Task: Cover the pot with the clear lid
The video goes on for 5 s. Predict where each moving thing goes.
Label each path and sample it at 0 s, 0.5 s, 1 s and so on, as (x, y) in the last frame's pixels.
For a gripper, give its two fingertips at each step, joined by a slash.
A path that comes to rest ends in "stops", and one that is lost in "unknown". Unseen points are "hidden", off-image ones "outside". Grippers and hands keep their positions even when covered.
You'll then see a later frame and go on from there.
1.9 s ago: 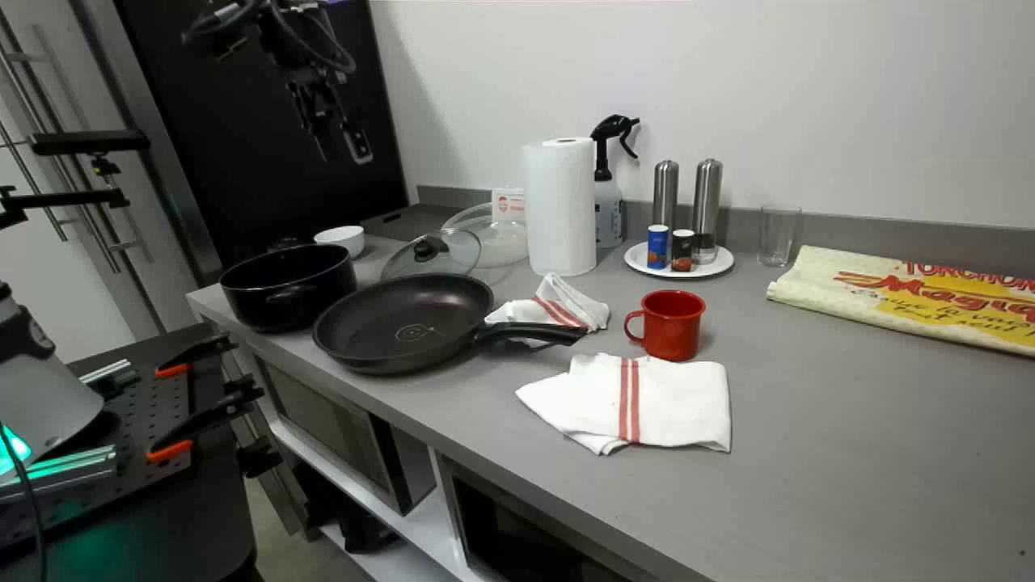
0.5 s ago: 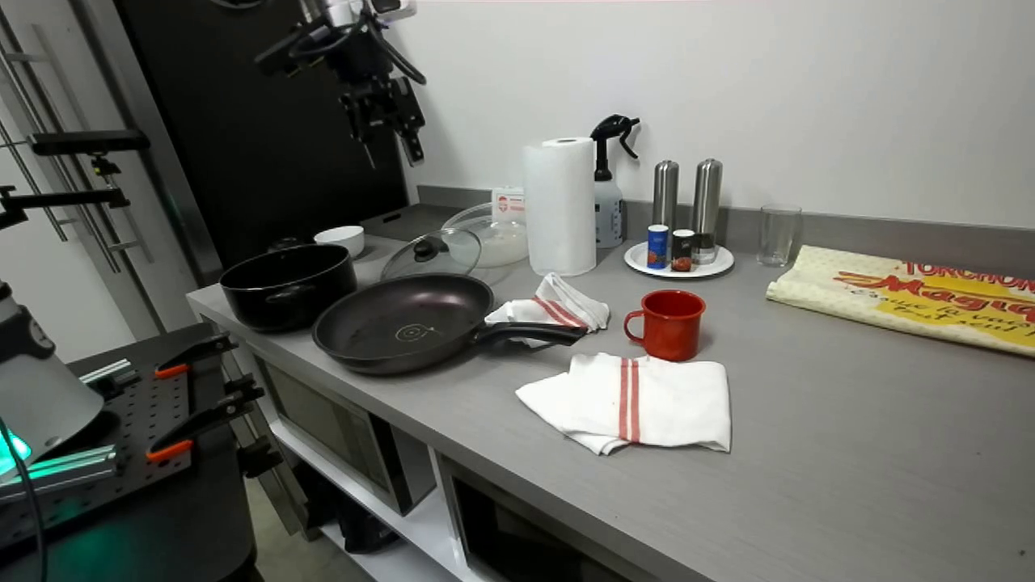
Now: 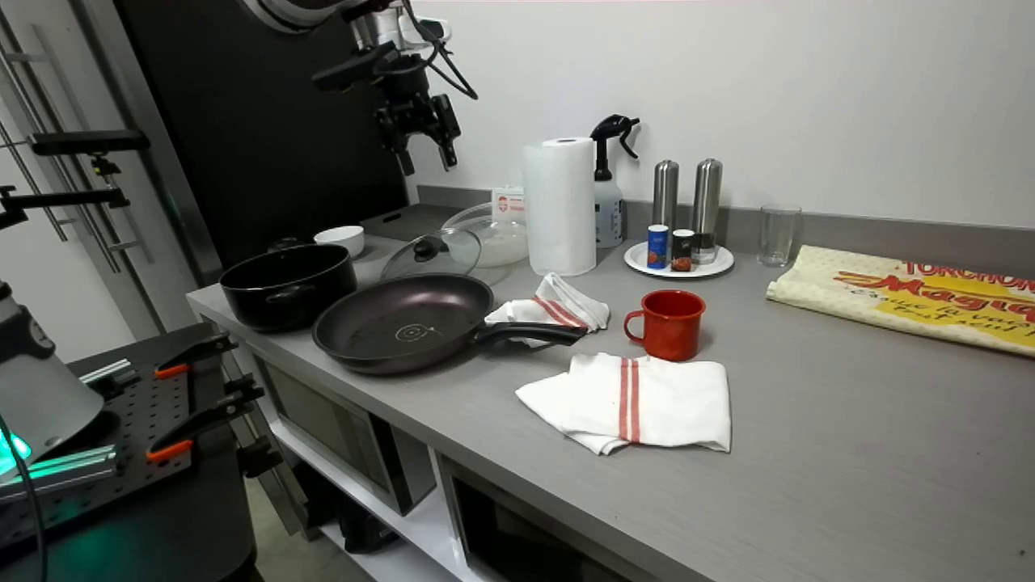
gripper: (453, 170)/(414, 175) (459, 177)/(421, 182) (456, 195)/(419, 199) (447, 215)/(411, 218) (446, 235)/(412, 236) (452, 245)/(419, 246) (453, 245)/(420, 245) (447, 246)/(415, 245) (444, 252)/(413, 251) (439, 252)/(421, 251) (439, 252)/(422, 251)

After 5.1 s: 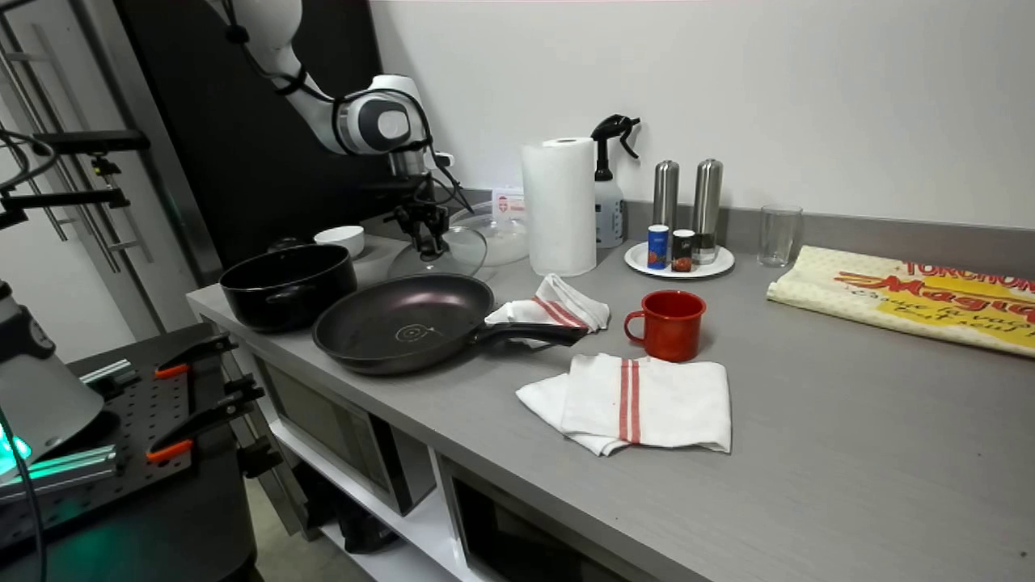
clear glass lid with black knob: (437, 260) (448, 234) (454, 213) (440, 201) (399, 188) (362, 187) (341, 206) (327, 232) (316, 252) (308, 252) (303, 252)
gripper: (440, 251)/(424, 250) (449, 227)/(433, 228) (459, 196)/(442, 199) (443, 193)/(426, 197) (403, 162)/(384, 168) (367, 164)/(347, 168) (350, 186)/(329, 188) (339, 218)/(317, 220) (325, 235)/(305, 237) (316, 235)/(297, 237) (311, 235)/(294, 237)

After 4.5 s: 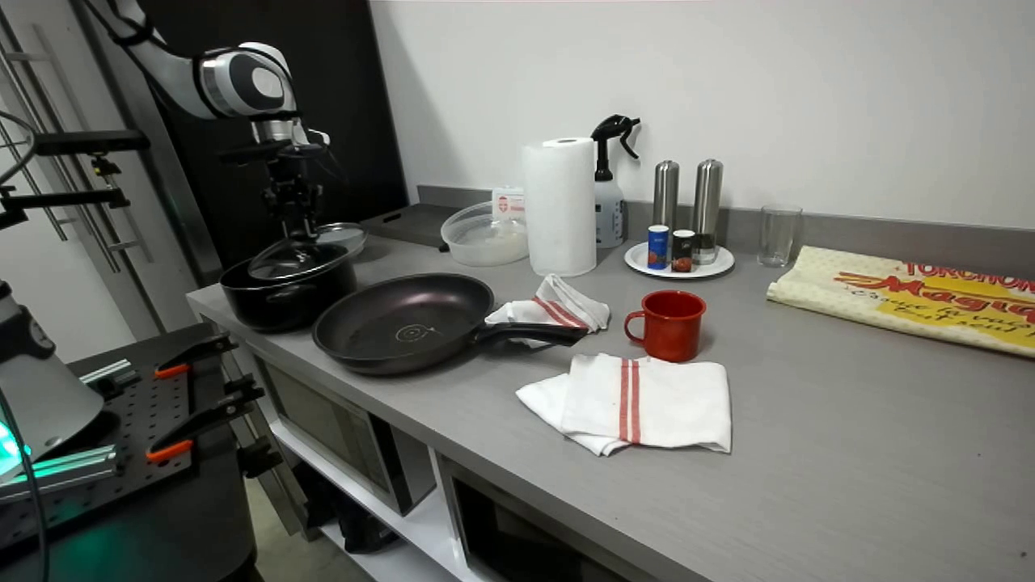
clear glass lid with black knob: (307, 252) (303, 252) (298, 253) (291, 255) (284, 257) stops
gripper: (315, 235)/(297, 237) (311, 235)/(293, 236) (304, 235)/(287, 237) (299, 236)/(283, 237) (288, 238)/(273, 239) (287, 240)/(272, 240) (291, 241)/(275, 240) stops

